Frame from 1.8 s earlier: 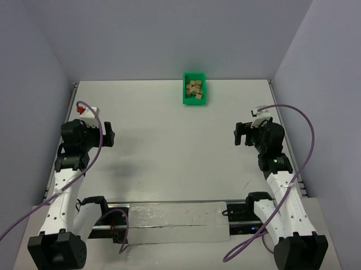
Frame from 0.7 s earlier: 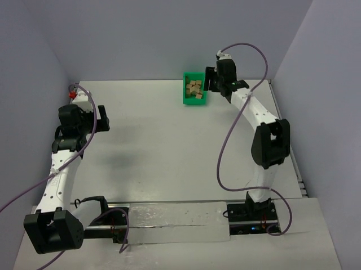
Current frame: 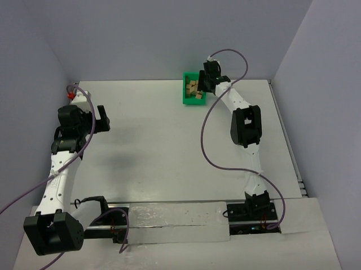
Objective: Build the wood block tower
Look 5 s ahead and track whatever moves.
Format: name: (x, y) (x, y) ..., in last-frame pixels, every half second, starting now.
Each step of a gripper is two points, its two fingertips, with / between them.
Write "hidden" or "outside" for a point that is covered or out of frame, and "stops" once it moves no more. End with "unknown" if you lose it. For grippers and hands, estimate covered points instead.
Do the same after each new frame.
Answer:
green plastic bin: (194, 88) (196, 87) (192, 95) (187, 104) (181, 114) (175, 123) (171, 128) (171, 131) (176, 131) (177, 126) (180, 127)
wooden cube: (188, 87) (191, 84) (185, 94) (181, 101) hidden hidden hidden hidden (138, 145) (131, 148) (126, 150)
wooden cube: (192, 89) (194, 87) (191, 96) (188, 103) hidden hidden hidden hidden (155, 154) stops
wooden cube: (197, 87) (199, 86) (194, 93) (190, 100) hidden hidden hidden hidden hidden hidden (157, 148)
wooden cube: (197, 91) (198, 89) (194, 97) (191, 103) hidden hidden hidden hidden hidden hidden (165, 154)
wooden cube: (199, 96) (199, 95) (195, 103) (192, 112) (189, 122) (186, 132) hidden hidden (178, 148) (175, 152) (173, 156)
wooden cube: (193, 93) (195, 91) (191, 99) (188, 106) hidden hidden hidden hidden hidden hidden (164, 144)
wooden cube: (188, 92) (190, 89) (186, 99) (184, 106) hidden hidden hidden hidden hidden hidden (164, 137)
wooden cube: (192, 83) (196, 80) (189, 88) (182, 97) (174, 111) (166, 126) hidden hidden hidden hidden hidden
wooden cube: (199, 82) (201, 81) (194, 89) (188, 96) hidden hidden hidden (158, 134) (157, 134) hidden hidden
left gripper: (100, 106)/(92, 108) (101, 106)/(93, 108) (100, 105)/(92, 108) (98, 105)/(90, 108) (95, 106)/(87, 110) (91, 108)/(83, 111) stops
right gripper: (199, 91)/(208, 92) (204, 91)/(207, 92) (199, 97)/(202, 97) (193, 104)/(196, 104) (184, 113)/(188, 114) (176, 122)/(179, 123) (171, 128)/(173, 129) (167, 133)/(169, 135) (165, 137)/(167, 138) (172, 124)/(175, 125) (182, 108)/(184, 109)

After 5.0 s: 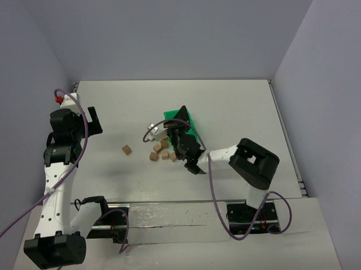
green plastic bin: (180, 128) (182, 129) (182, 129) (182, 129) (183, 129) (186, 121) (201, 97) (207, 93) (210, 92) stops
left gripper: (91, 107)/(83, 111) (91, 107)/(83, 111) (92, 107)/(84, 111) (93, 108)/(85, 111) (95, 108)/(87, 111) (96, 108)/(89, 111) (99, 108)/(91, 111) (100, 108)/(93, 111) (100, 108)/(93, 111) (100, 108)/(93, 110) (105, 107)/(96, 109)
right gripper: (183, 106)/(186, 107) (189, 116)/(196, 119) (196, 119)/(204, 117) (195, 121)/(203, 118) (193, 126)/(199, 124) (195, 119)/(199, 119) (210, 98)/(214, 98) (216, 94)/(220, 93) (217, 94)/(222, 93) (214, 93)/(222, 92) (215, 79)/(225, 77)

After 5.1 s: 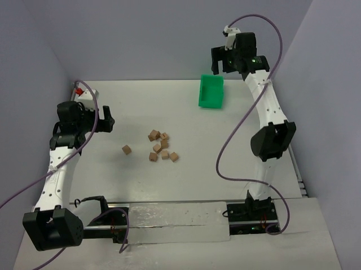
left gripper: (106, 106)/(98, 109) (125, 121)/(117, 120) (137, 148)/(131, 137) (146, 160)/(144, 148) (149, 166)/(154, 156) (150, 165)/(157, 154) (152, 161)/(159, 150) (151, 157)/(157, 141) (149, 155)/(151, 131) (146, 156)/(154, 128) (147, 157)/(162, 130)
right gripper: (215, 74)/(226, 72) (184, 134)/(194, 127) (187, 140)/(197, 132) (197, 134)/(208, 127) (199, 134)/(210, 127) stops

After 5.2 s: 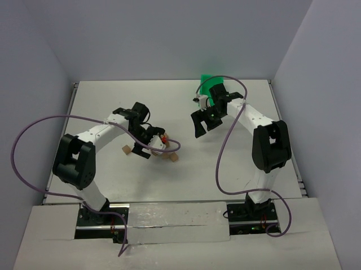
wooden cube: (165, 155) (165, 155) (165, 155) (165, 155) (165, 155) (165, 155) (165, 155) (165, 155) (165, 155) (165, 155) (167, 162)
wooden cube: (165, 143) hidden hidden hidden hidden hidden hidden (166, 143) (166, 143) (167, 145) (175, 151)
wooden cube: (164, 137) hidden hidden hidden hidden hidden hidden (164, 137) (164, 137) hidden (175, 147)
wooden cube: hidden hidden hidden hidden hidden hidden hidden (155, 134) (155, 134) (156, 139) (163, 156)
wooden cube: hidden hidden hidden hidden hidden hidden hidden (152, 137) (152, 137) (154, 141) (160, 157)
left gripper: (149, 157)/(164, 131) (152, 156)/(166, 131) (154, 155)/(168, 131) (155, 155)/(168, 132) (155, 153)/(166, 133) (149, 144)/(158, 124) (143, 134)/(150, 116) (140, 128)/(147, 110) (147, 131)/(157, 115) (155, 139)/(168, 124) (162, 155)/(177, 141)
right gripper: (199, 137)/(210, 130) (200, 137)/(211, 131) (200, 138)/(212, 131) (200, 138)/(212, 132) (200, 138)/(211, 131) (200, 137)/(211, 131) (200, 137)/(211, 130) (200, 136)/(211, 130) (204, 135)/(216, 130) (212, 133)/(224, 129) (212, 134)/(224, 129)

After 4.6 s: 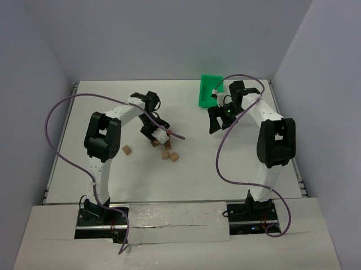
wooden cube: (165, 155) (168, 163) (173, 174) stops
wooden cube: (174, 157) (175, 160) (182, 167) stops
wooden cube: (168, 146) (176, 152) (183, 160) stops
wooden cube: (157, 141) (164, 158) (170, 167) stops
wooden cube: (155, 143) (161, 159) (166, 169) stops
left gripper: (156, 141)/(169, 126) (162, 157)/(178, 143) (169, 163)/(184, 146) (164, 143)/(170, 132) (164, 143)/(171, 131) (163, 144)/(171, 131) (163, 144)/(171, 131) (166, 140)/(171, 124) (173, 130)/(171, 108) (159, 114)/(152, 96) (146, 111)/(137, 111)
right gripper: (212, 133)/(224, 129) (212, 134)/(224, 129) (212, 133)/(223, 129) (209, 133)/(221, 128) (203, 134)/(215, 129) (202, 134)/(214, 128) (202, 133)/(214, 128) (202, 133)/(214, 127) (201, 132)/(213, 127) (193, 131)/(205, 125) (182, 131)/(192, 125)

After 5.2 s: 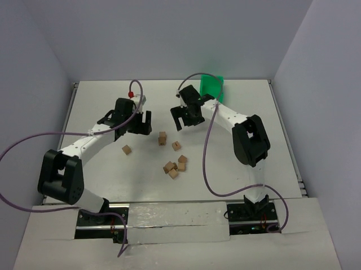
left gripper: (149, 111)/(140, 112) (154, 118)/(146, 119) (158, 123)/(151, 123) (157, 121)/(150, 121) (154, 118)/(147, 119) (135, 109)/(127, 110) (135, 116)/(126, 117) stops
right gripper: (179, 130)/(188, 125) (176, 133)/(184, 129) (174, 138)/(182, 133) (174, 139)/(182, 134) (174, 139)/(183, 133) (180, 136)/(190, 130) (192, 163)/(203, 152) (191, 173)/(200, 163) (186, 170)/(193, 161) (185, 173)/(191, 164) (180, 170)/(187, 161)

